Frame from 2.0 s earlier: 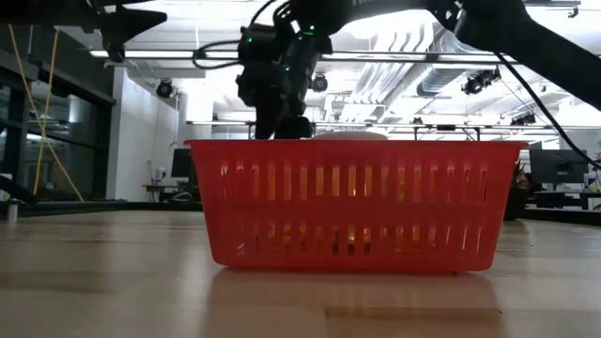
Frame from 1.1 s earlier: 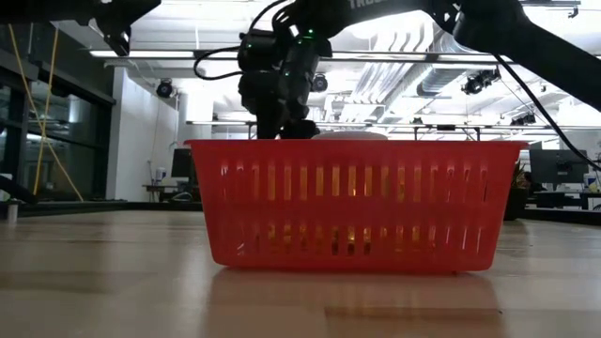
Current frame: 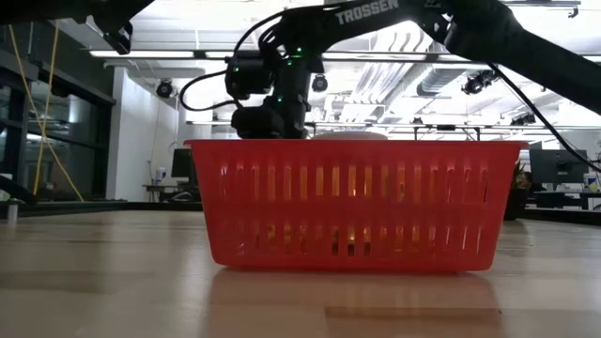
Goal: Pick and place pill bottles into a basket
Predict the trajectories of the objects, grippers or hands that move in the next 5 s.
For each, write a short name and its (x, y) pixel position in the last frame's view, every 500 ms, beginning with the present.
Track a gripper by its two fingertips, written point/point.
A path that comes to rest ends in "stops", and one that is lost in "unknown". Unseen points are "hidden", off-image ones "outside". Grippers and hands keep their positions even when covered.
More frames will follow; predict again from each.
large amber pill bottle: hidden hidden hidden hidden hidden (287, 145) (297, 120) (327, 91) (366, 71) (405, 51) (422, 53)
robot's right gripper: (262, 190)/(287, 196) (258, 191)/(281, 197) (264, 192)/(279, 196) (271, 194)/(285, 198) (268, 188)/(282, 193) (271, 162)/(287, 169) (278, 112)/(296, 124) (301, 78)/(319, 99) (331, 48)/(344, 77) (392, 29)/(397, 62) (402, 24)/(408, 58)

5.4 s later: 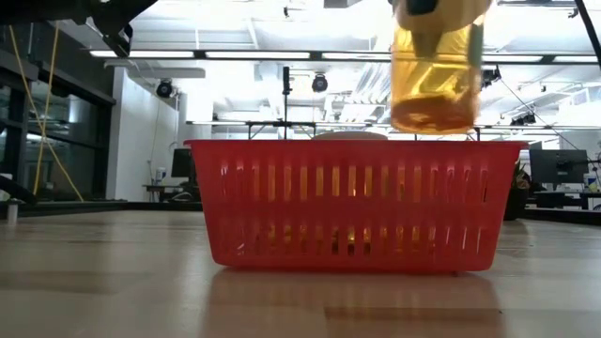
large amber pill bottle: (437, 54) (417, 89) (425, 161) (428, 190) stops
robot's right gripper: (423, 25)/(425, 59) (402, 48)/(409, 73) (373, 76)/(377, 80) (327, 102)/(332, 102) (315, 136)/(329, 135) (316, 155)/(335, 155) (324, 170)/(343, 169) (321, 168)/(344, 170) (329, 176)/(351, 176) (335, 193)/(353, 191) (327, 194)/(346, 192)

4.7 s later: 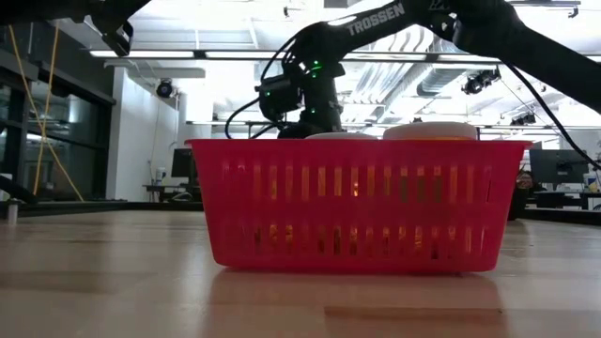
white pill bottle: hidden hidden hidden hidden hidden hidden (304, 113) (302, 63) (285, 12) (294, 32) (292, 65)
robot's left gripper: outside outside outside outside outside outside outside (165, 16)/outside (164, 8)/outside outside outside
robot's right gripper: (327, 194)/(347, 192) (326, 193)/(346, 193) (328, 193)/(348, 193) (333, 193)/(343, 193) (324, 193)/(334, 193) (316, 168)/(327, 170) (316, 106)/(326, 113) (326, 57)/(334, 74) outside/(319, 27) (325, 37)/(336, 68) (325, 28)/(337, 65)

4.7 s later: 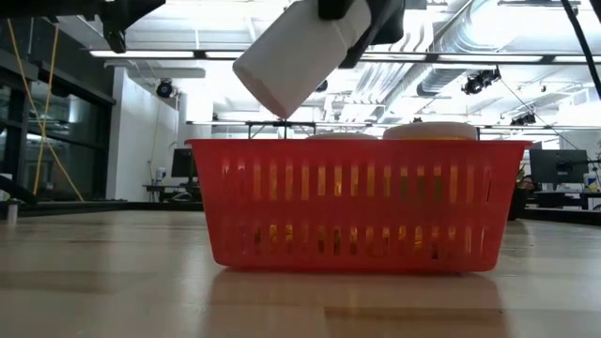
white pill bottle: (301, 50) (285, 75) (289, 109) (289, 107) (294, 155) (299, 203) (300, 212) stops
robot's right gripper: (332, 28)/(343, 64) (318, 45)/(331, 82) (319, 82)/(334, 113) (319, 76)/(336, 116) (266, 57)/(297, 116) (206, 52)/(235, 84) (209, 97)/(232, 113) (211, 102)/(233, 107) (204, 161)/(228, 175) (207, 161)/(236, 178) (198, 156)/(227, 176)

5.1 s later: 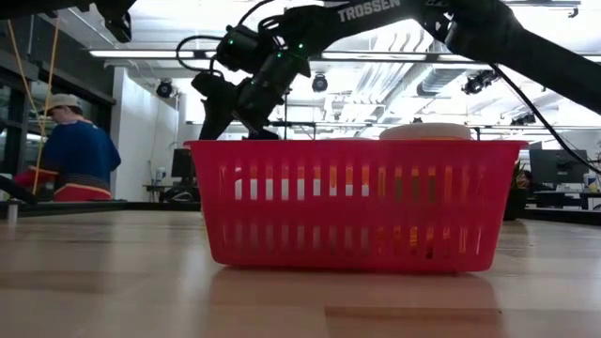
small amber pill bottle: hidden (206, 192) (208, 192) (211, 192) (211, 192) (211, 192) (210, 192) (207, 192) (204, 192) (198, 191) (205, 161)
robot's right gripper: (198, 153)/(226, 172) (212, 143)/(238, 159) (200, 150)/(225, 165) (194, 161)/(220, 176) (190, 166)/(217, 180) (186, 179)/(213, 192) (180, 183)/(207, 197) (180, 185)/(204, 196) (182, 188)/(199, 197) (174, 188)/(192, 197) (182, 155)/(199, 164)

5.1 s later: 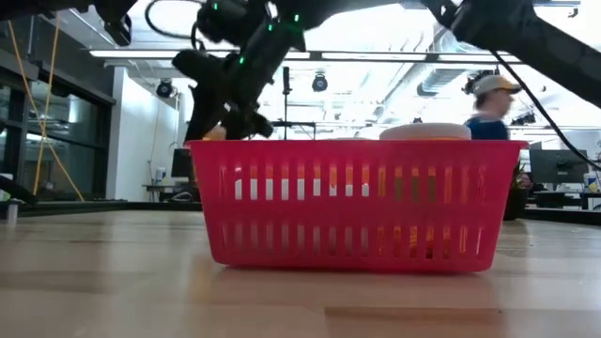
white pill bottle: (300, 212) (300, 212) (300, 212) (300, 212) (300, 212) (306, 213) (316, 214) (320, 214) stops
small amber pill bottle: (208, 154) (228, 100) (236, 73) (251, 46) (255, 42) (262, 80) (263, 115) (248, 125) stops
robot's right gripper: (185, 147)/(203, 157) (204, 97)/(222, 110) (206, 66)/(225, 86) (215, 38)/(244, 68) (213, 8)/(254, 47) (210, 85)/(257, 112) (205, 116)/(257, 140) (220, 111)/(285, 142) (191, 44)/(251, 84) outside/(228, 31) outside

